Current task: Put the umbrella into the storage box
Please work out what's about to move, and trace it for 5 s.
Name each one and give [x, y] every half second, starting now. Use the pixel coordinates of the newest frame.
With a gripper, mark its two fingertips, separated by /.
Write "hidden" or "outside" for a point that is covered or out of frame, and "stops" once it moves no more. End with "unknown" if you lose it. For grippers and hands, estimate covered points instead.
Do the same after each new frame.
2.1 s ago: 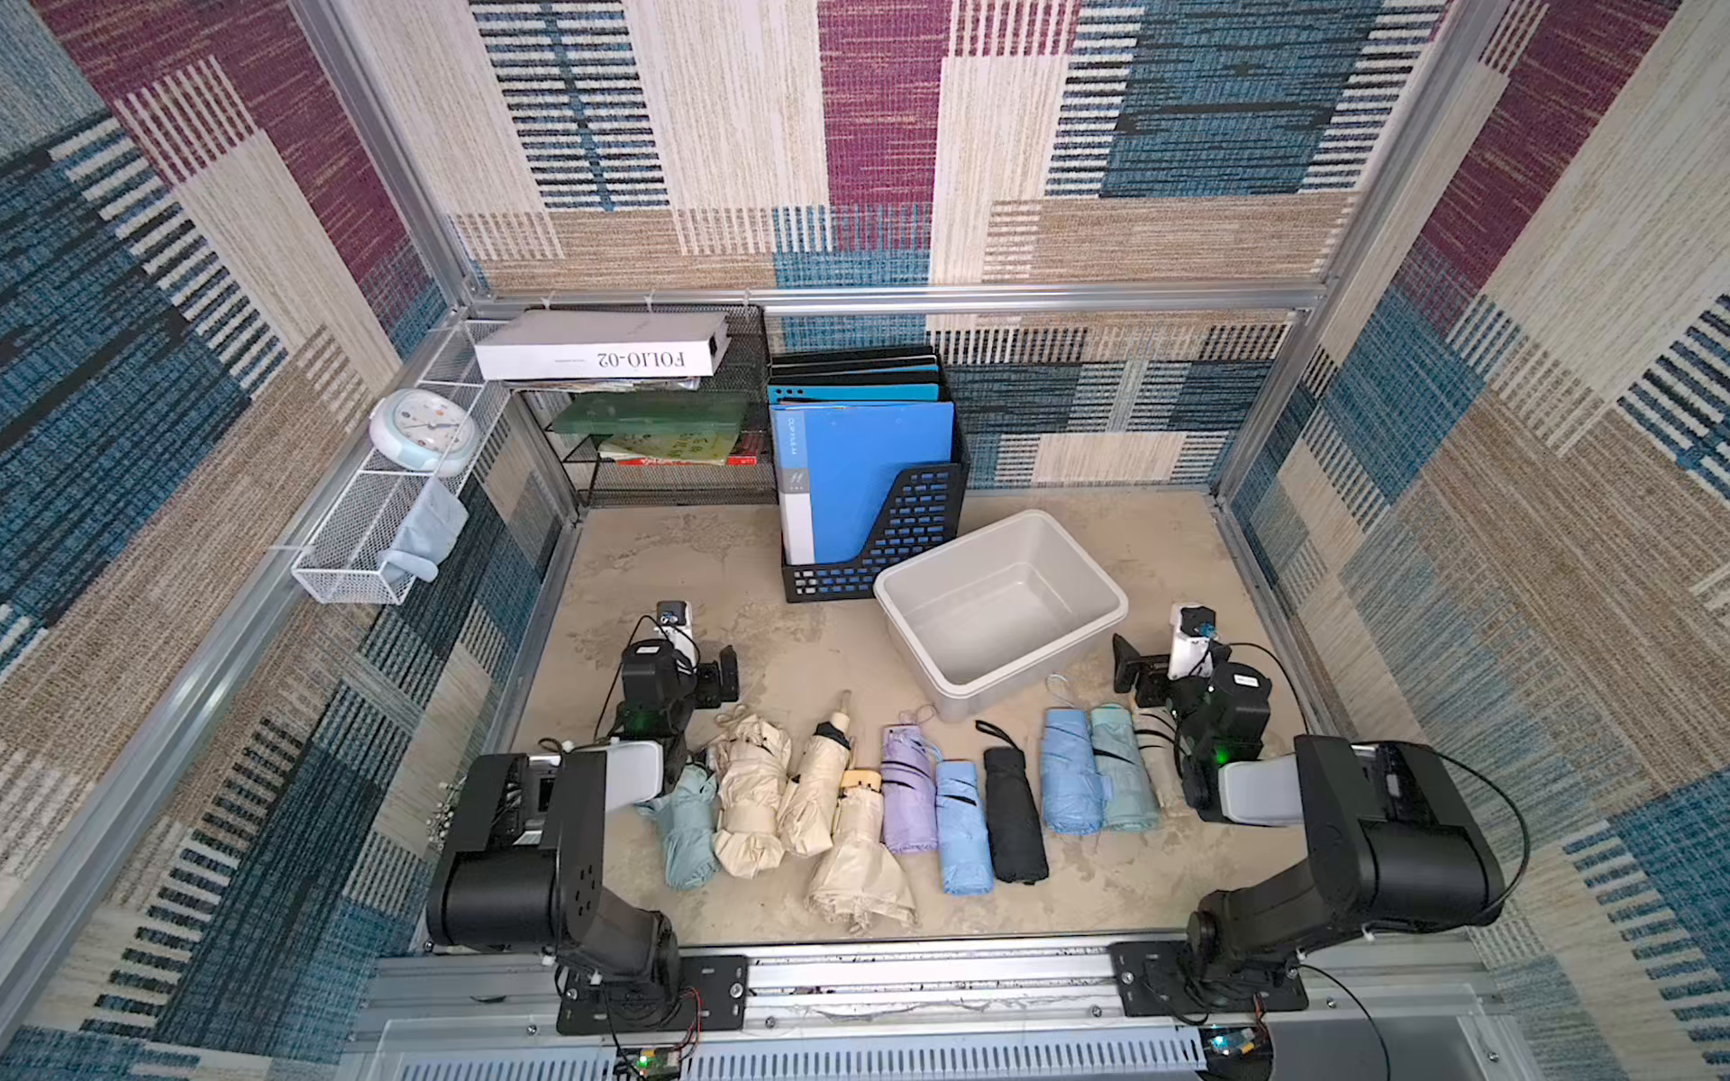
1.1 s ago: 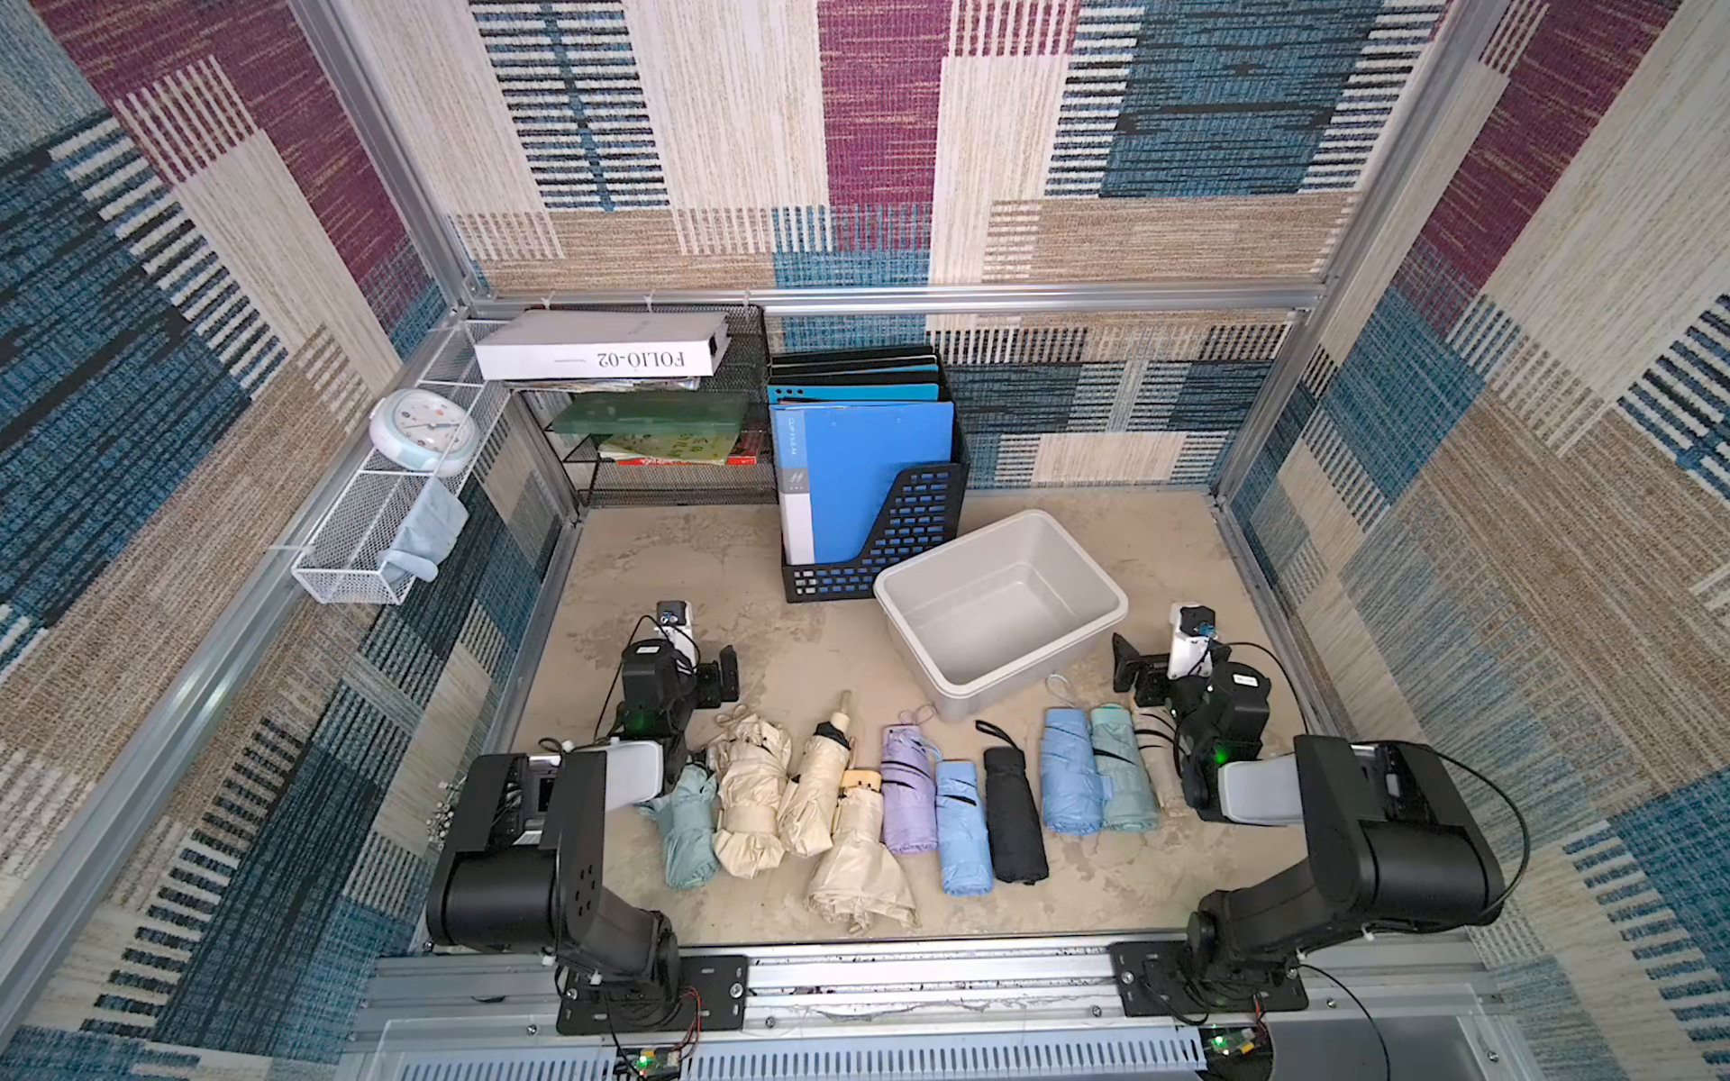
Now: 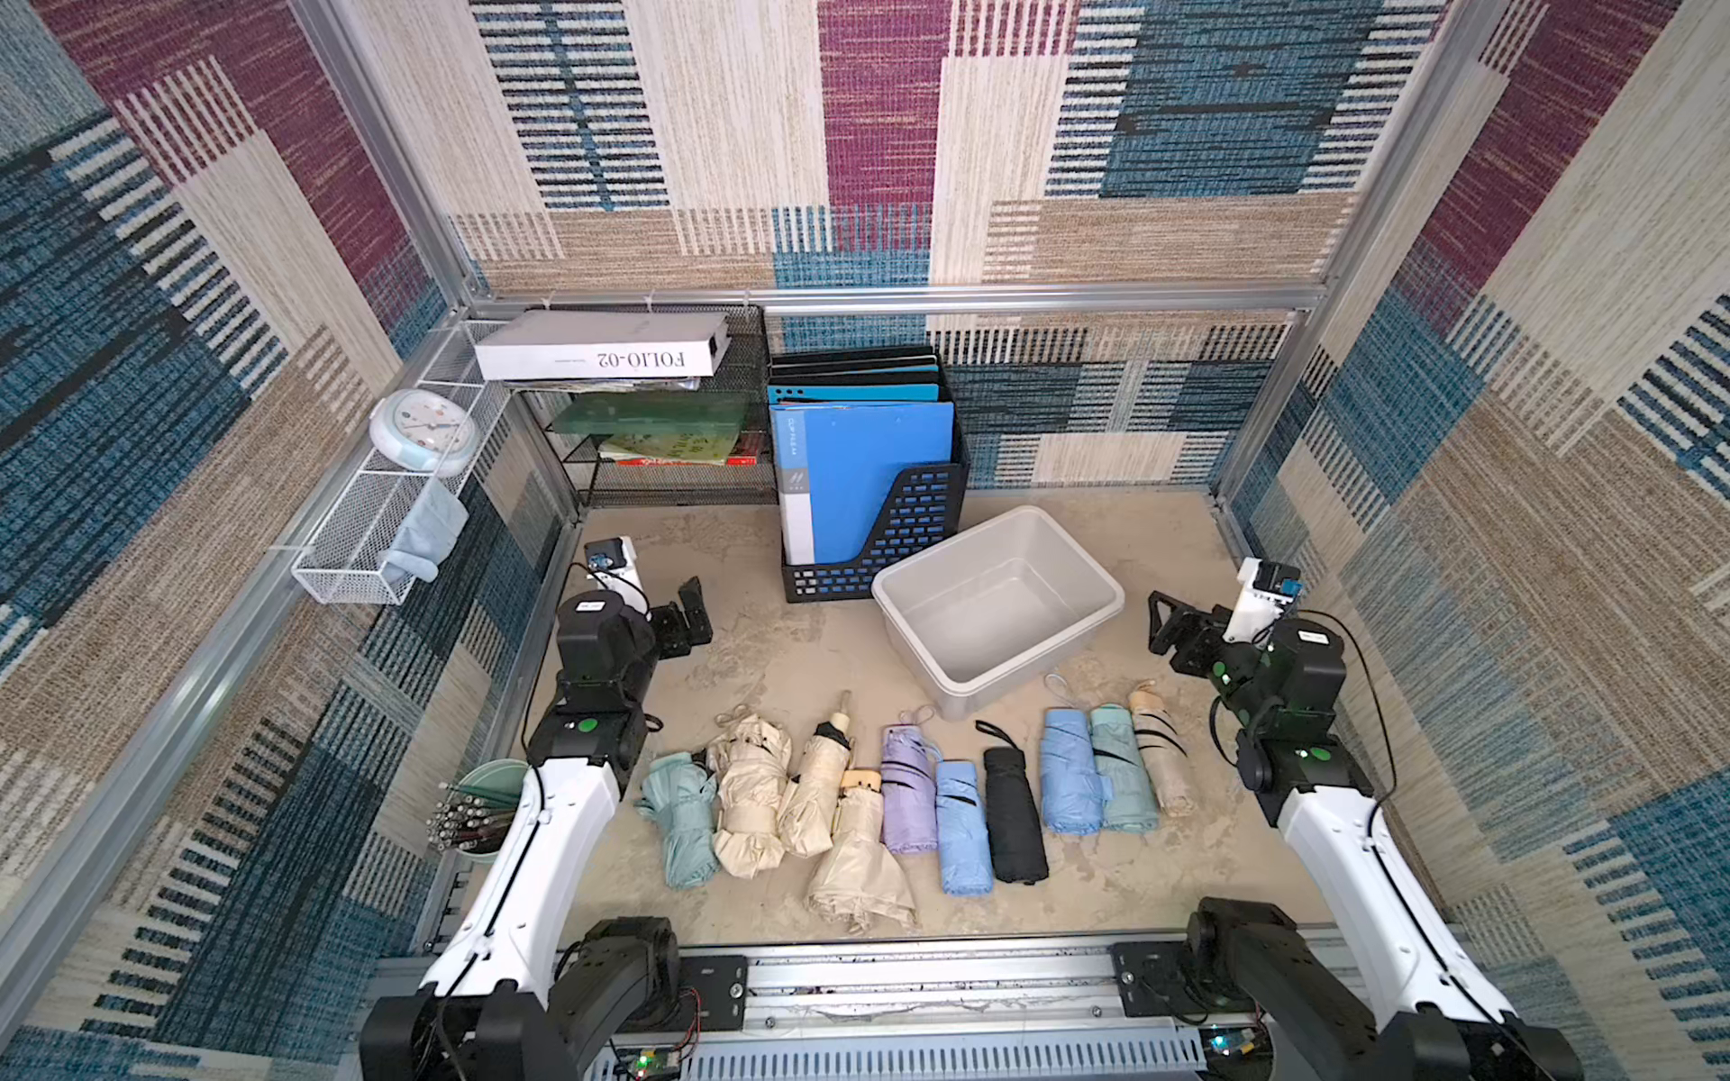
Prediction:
black folded umbrella: [1014, 813] [1014, 813] [1014, 813] [1014, 813] [1014, 813] [1014, 813] [1019, 812] [1042, 800] [1053, 753] [1000, 681] [962, 660]
robot's left gripper: [624, 595]/[698, 583] [693, 662]/[745, 636] [737, 693]/[783, 664] [761, 705]/[809, 676] [763, 705]/[811, 675] [764, 703]/[811, 673] [766, 693]/[812, 663] [780, 666]/[825, 638] [874, 638]/[926, 619] [943, 663]/[998, 649] [961, 653]/[989, 646]
robot's right gripper: [1155, 593]/[1214, 608] [1089, 661]/[1125, 677] [1017, 771]/[1062, 782] [992, 826]/[1043, 831] [992, 829]/[1043, 833] [989, 834]/[1040, 835] [1000, 836]/[1039, 838] [1018, 820]/[1056, 824] [1048, 771]/[1086, 772] [977, 695]/[1012, 684] [949, 694]/[981, 680]

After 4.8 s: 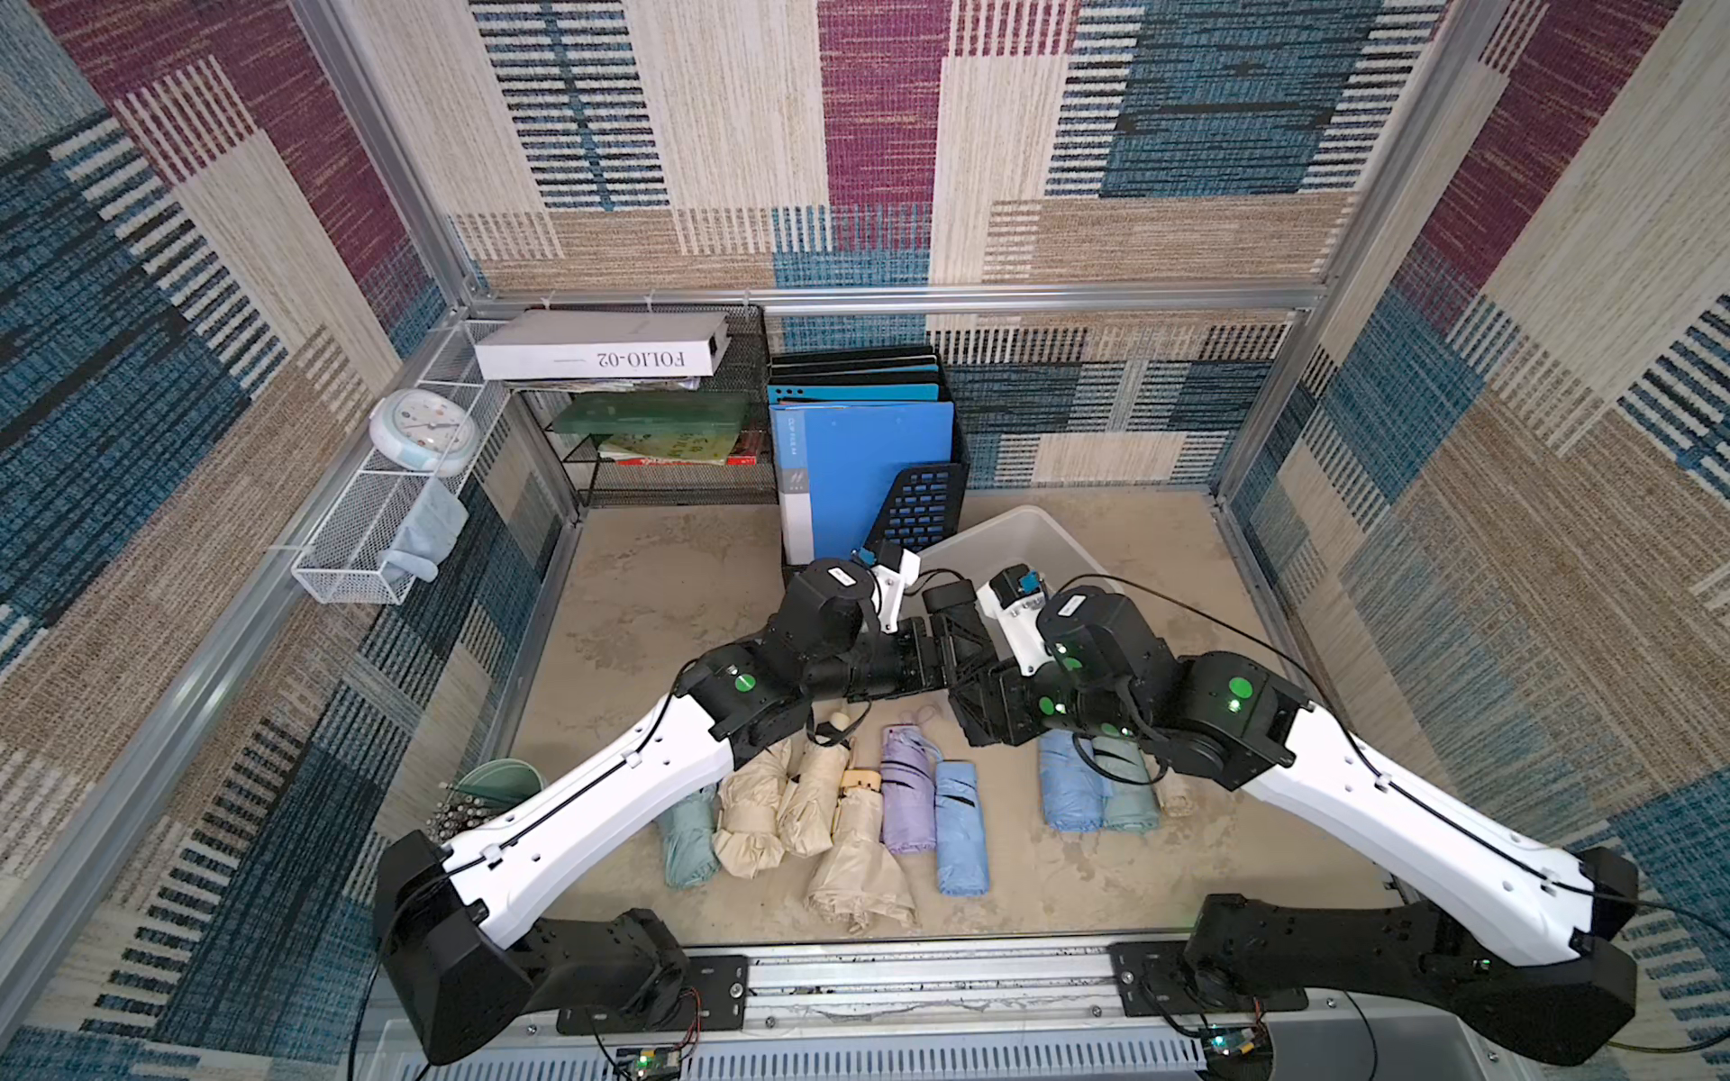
black folded umbrella: [965, 662] [959, 658] [949, 641] [948, 599] [966, 548] [980, 547] [993, 557] [1004, 565] [1001, 566] [1001, 560] [985, 575]
robot's left gripper: [951, 660]/[992, 649] [968, 649]/[980, 646] [966, 632]/[979, 627] [943, 591]/[954, 587] [975, 533]/[985, 534] [997, 539]/[1006, 541] [1007, 547]/[1014, 551] [1016, 553]/[1022, 558] [1012, 551]/[1026, 562] [935, 591]/[976, 594] [899, 669]/[938, 634]
robot's right gripper: [954, 689]/[987, 676] [943, 692]/[979, 677] [951, 681]/[1002, 661] [968, 594]/[1000, 585] [1016, 547]/[1032, 536] [1021, 580]/[1022, 568] [1022, 581]/[1029, 561] [1000, 608]/[998, 597] [986, 609]/[985, 605] [993, 580]/[1001, 578] [970, 604]/[983, 602]

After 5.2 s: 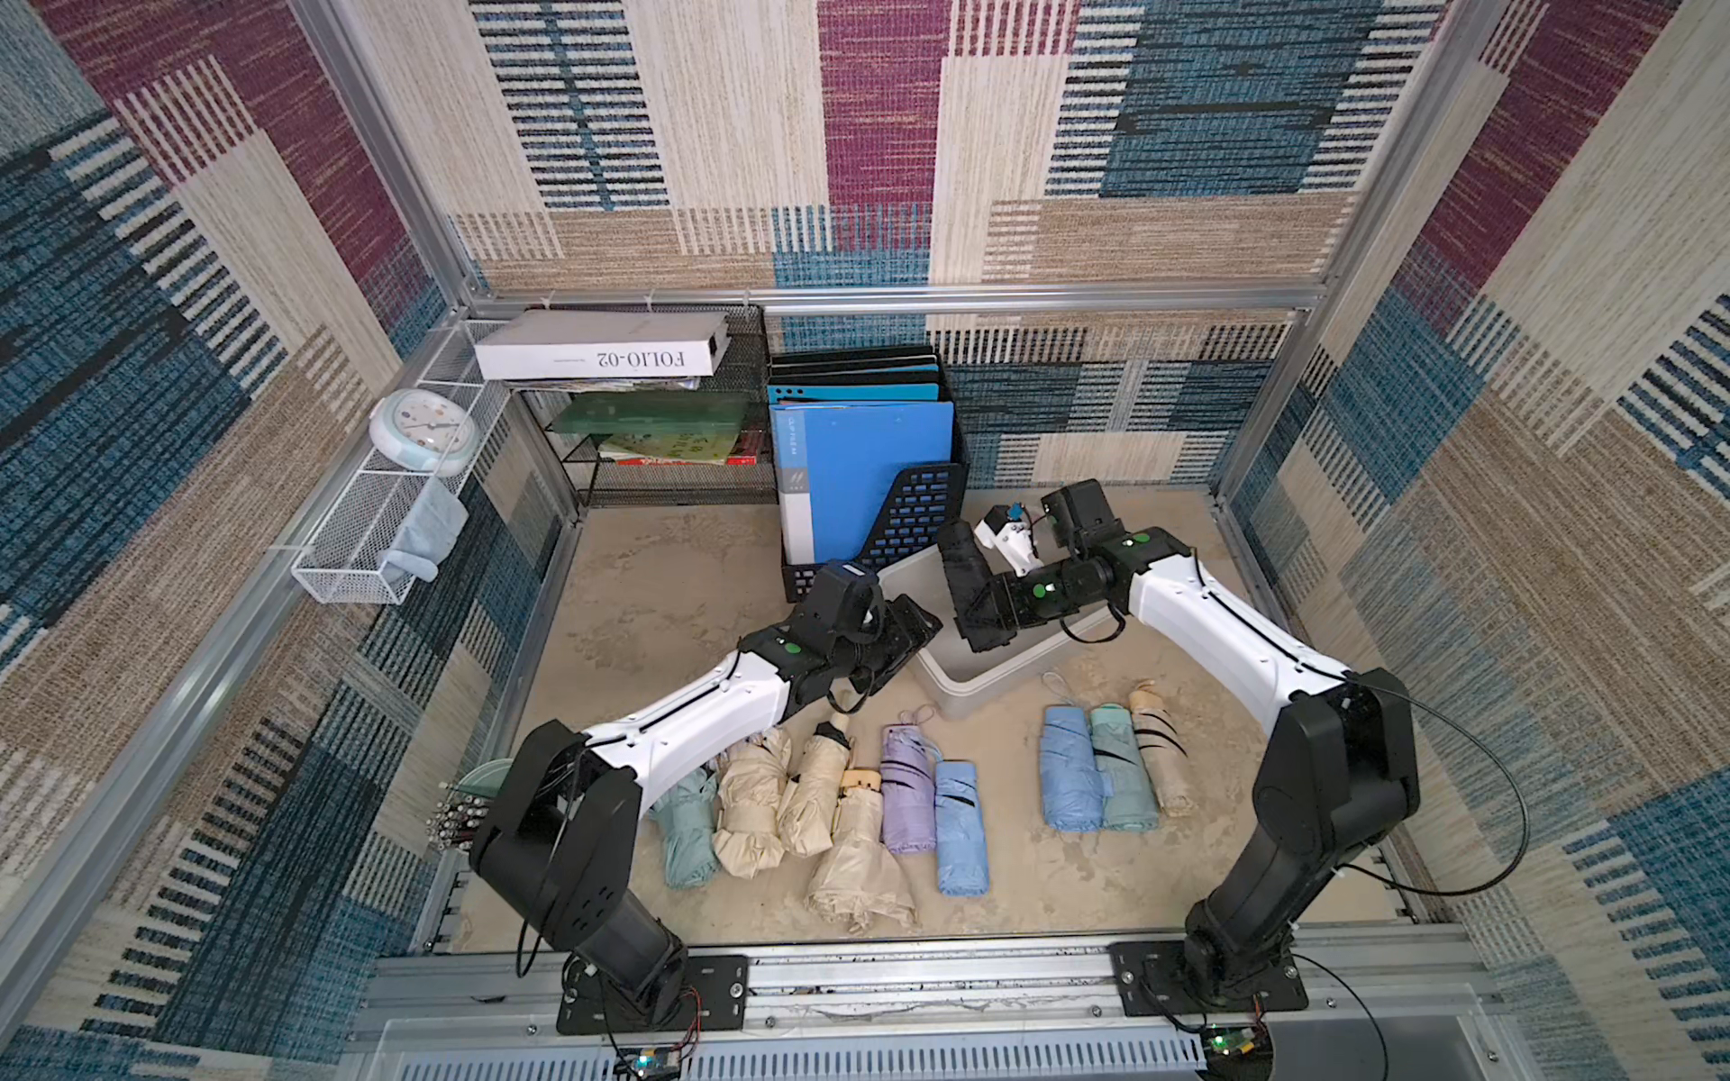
black folded umbrella: [973, 586] [973, 598] [963, 624] [946, 638] [938, 657] stops
robot's left gripper: [905, 660]/[941, 625] [910, 653]/[926, 640] [909, 654]/[920, 648] [909, 655]/[920, 649] [908, 655]/[924, 645] [902, 647]/[927, 632] [849, 659]/[896, 643] [805, 721]/[850, 699] [808, 707]/[854, 682] stops
robot's right gripper: [965, 616]/[979, 614] [970, 627]/[984, 624] [961, 657]/[975, 654] [936, 675]/[949, 675] [927, 681]/[952, 684] [935, 669]/[955, 670] [958, 627]/[994, 626] [966, 790]/[1013, 791] [936, 848]/[1004, 847] [934, 863]/[991, 858] [954, 866]/[986, 863]

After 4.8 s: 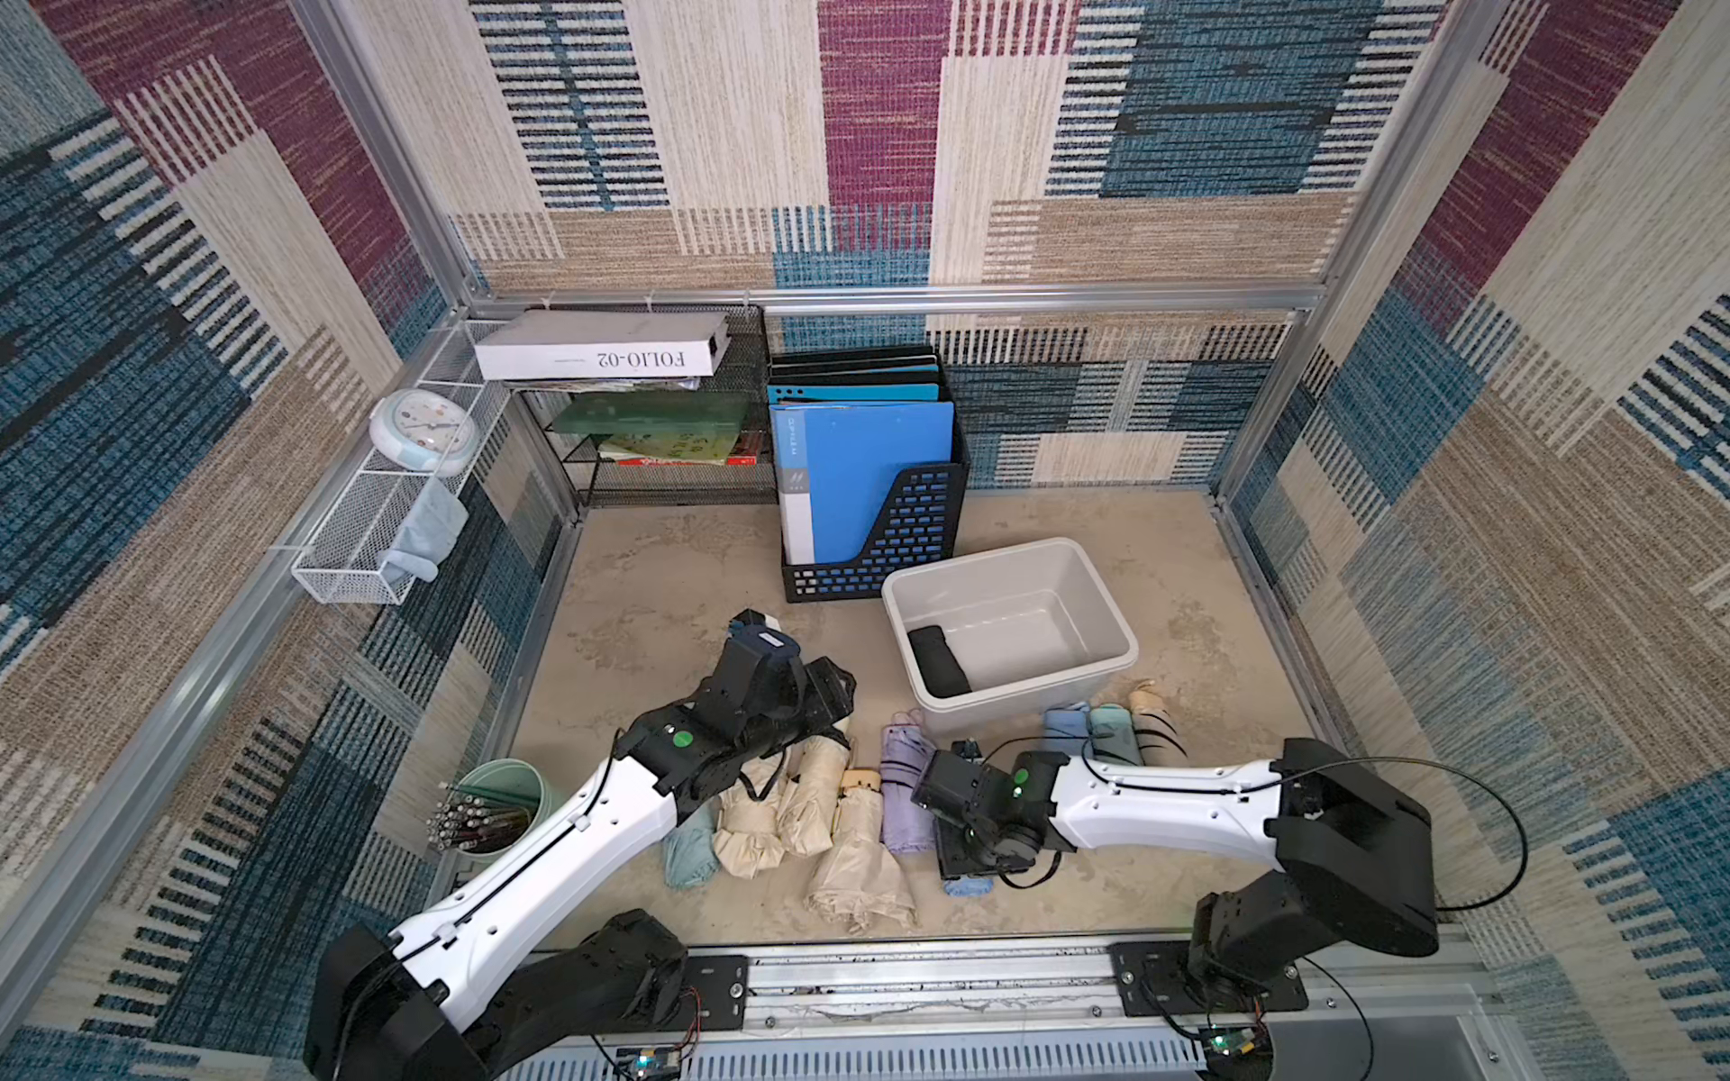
light blue folded umbrella: [965, 830] [998, 838] [1022, 803] [1025, 638] [1001, 624] [984, 632] [977, 655] stops
robot's left gripper: [808, 707]/[853, 681] [812, 702]/[857, 675] [830, 679]/[874, 655] [861, 658]/[907, 633] [881, 658]/[923, 636] [898, 667]/[924, 654] [908, 662]/[927, 652] [904, 659]/[934, 643] [853, 667]/[900, 655] [804, 728]/[865, 734] [804, 747]/[859, 764]
robot's right gripper: [943, 862]/[983, 858] [982, 872]/[1015, 871] [1008, 839]/[1036, 831] [1008, 676]/[1039, 670] [985, 648]/[1012, 639] [979, 664]/[1005, 657] [983, 695]/[1009, 688] [969, 695]/[1007, 688] [971, 660]/[1013, 655] stops

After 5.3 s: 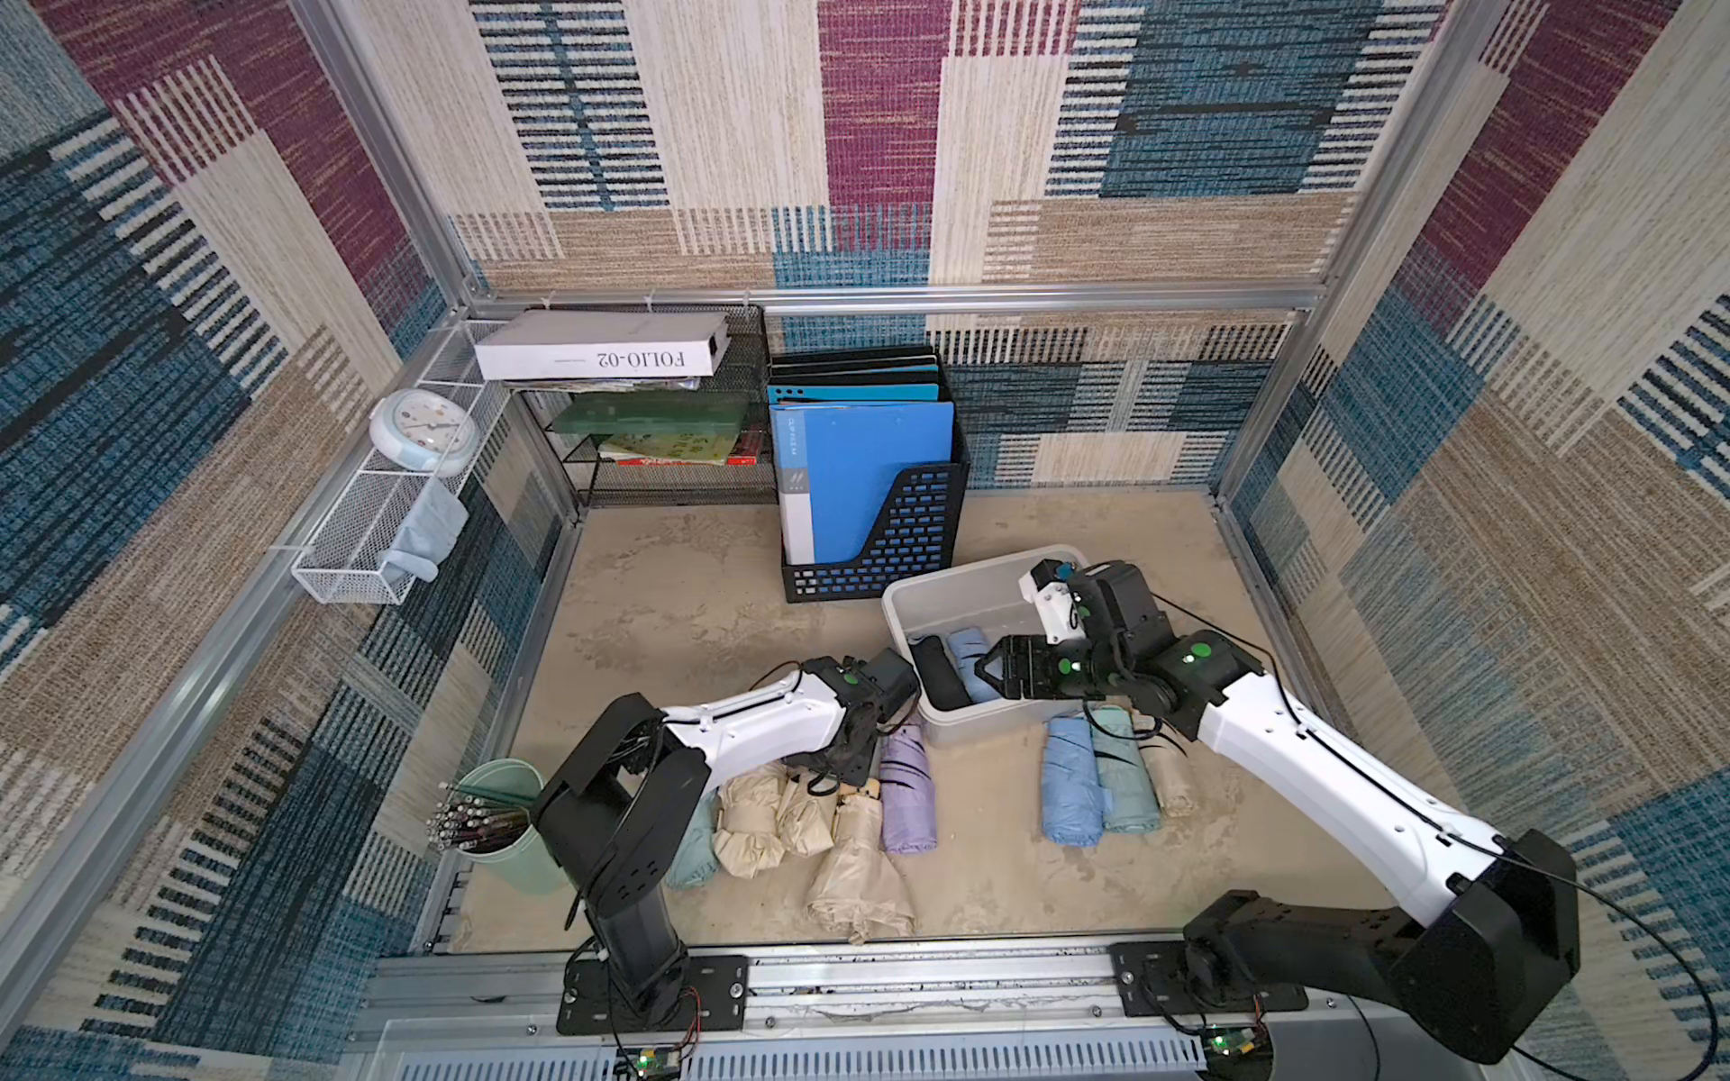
slim cream folded umbrella: [816, 784] [814, 778] [855, 714] [904, 661] [920, 642] [934, 628] [970, 604] [1004, 611] [1026, 630] [1025, 643] [1027, 655]
robot's left gripper: [803, 755]/[845, 768] [809, 745]/[830, 749] [848, 677]/[868, 678] [906, 618]/[920, 620] [927, 602]/[937, 603] [930, 589]/[940, 591] [889, 585]/[931, 589] [870, 651]/[918, 632] [889, 670]/[930, 650] [901, 668]/[934, 652] [904, 667]/[936, 651]
robot's right gripper: [976, 668]/[1020, 669] [978, 667]/[1021, 667] [940, 671]/[976, 663] [938, 700]/[953, 680] [924, 674]/[929, 659] [914, 651]/[915, 648] [950, 622]/[957, 620] [1006, 639]/[1022, 634] [1022, 654]/[1038, 647] [1028, 679]/[1043, 673] [1015, 686]/[1045, 677]

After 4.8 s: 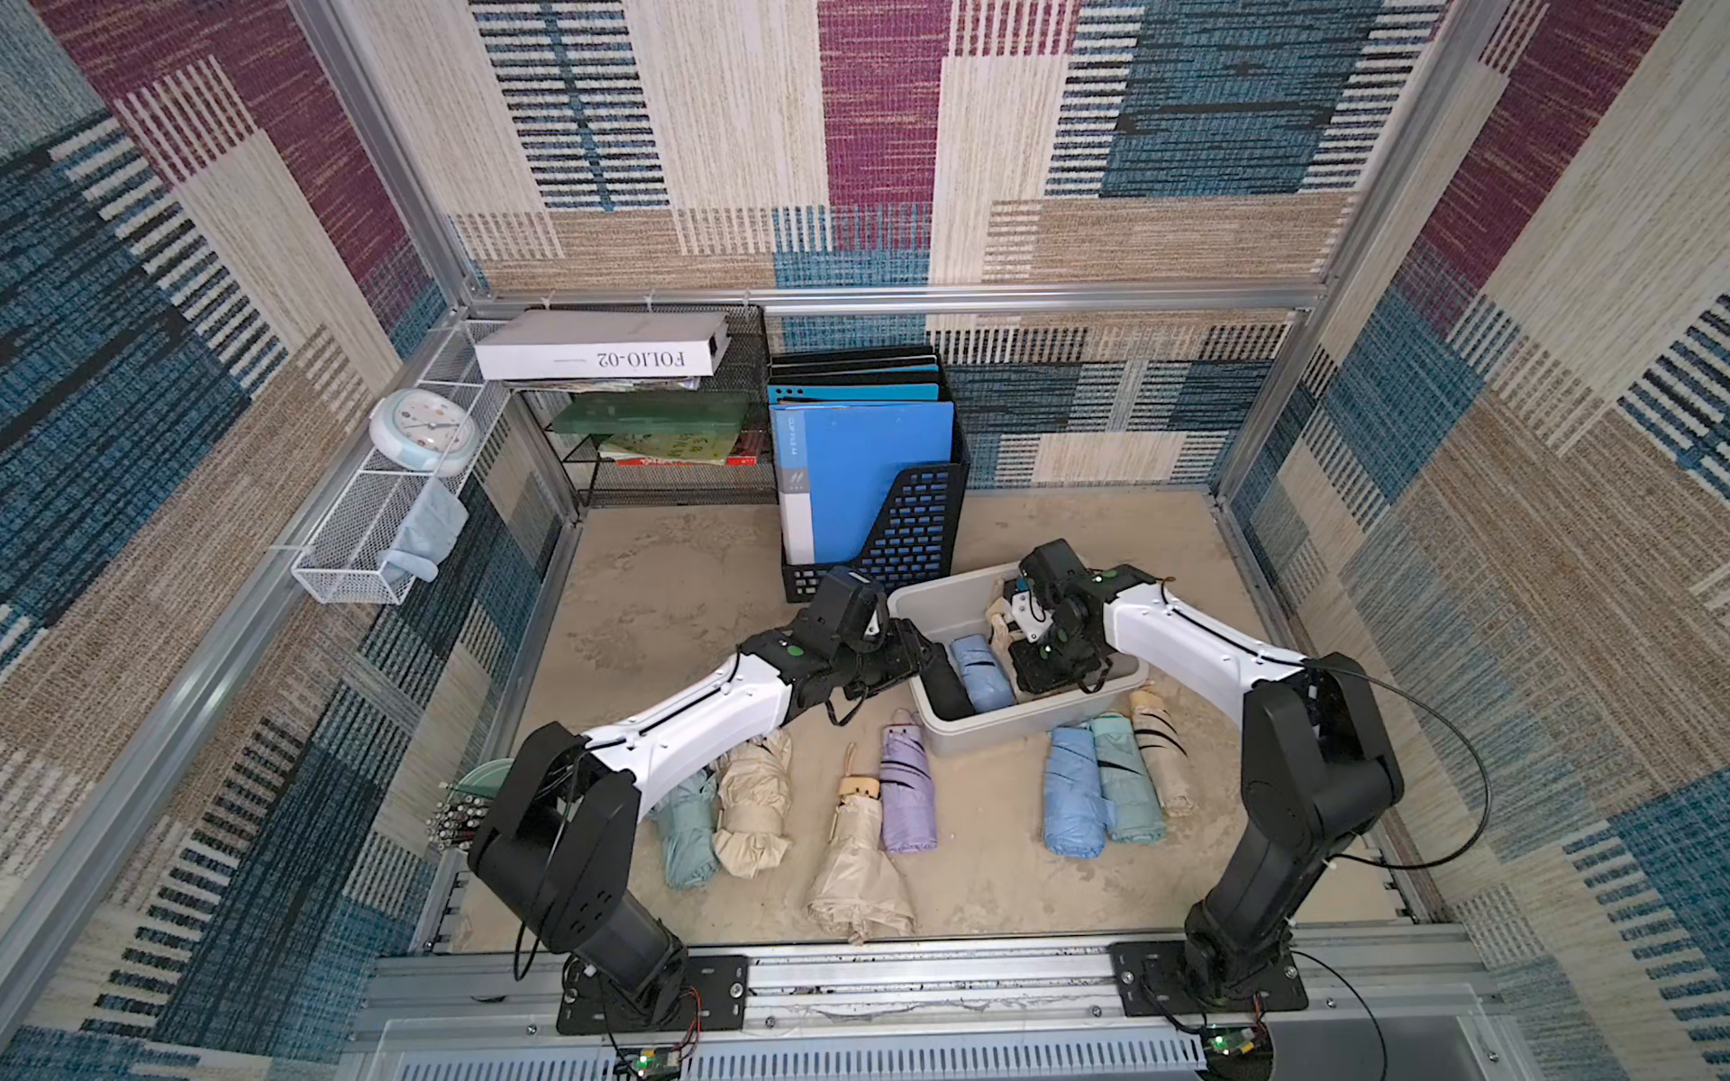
loose beige folded umbrella: [860, 868] [860, 868] [860, 868] [860, 868] [860, 868] [857, 861] [846, 840] [872, 757] [903, 687] [927, 665] [929, 655]
robot's left gripper: [905, 668]/[937, 652] [898, 658]/[933, 642] [854, 695]/[899, 681] [827, 761]/[893, 762] [822, 829]/[887, 841] [828, 831]/[876, 842] [829, 823]/[856, 830] [837, 716]/[864, 716] [885, 651]/[906, 650] [919, 629]/[932, 628] [925, 618]/[939, 616]
robot's right gripper: [1022, 685]/[1037, 680] [1020, 665]/[1054, 657] [1027, 677]/[1044, 674] [1019, 645]/[1063, 639] [1019, 674]/[1062, 673] [1019, 677]/[1063, 677] [1017, 674]/[1060, 673] [979, 664]/[1016, 658] [929, 698]/[946, 680] [924, 696]/[927, 682] [919, 684]/[918, 678]

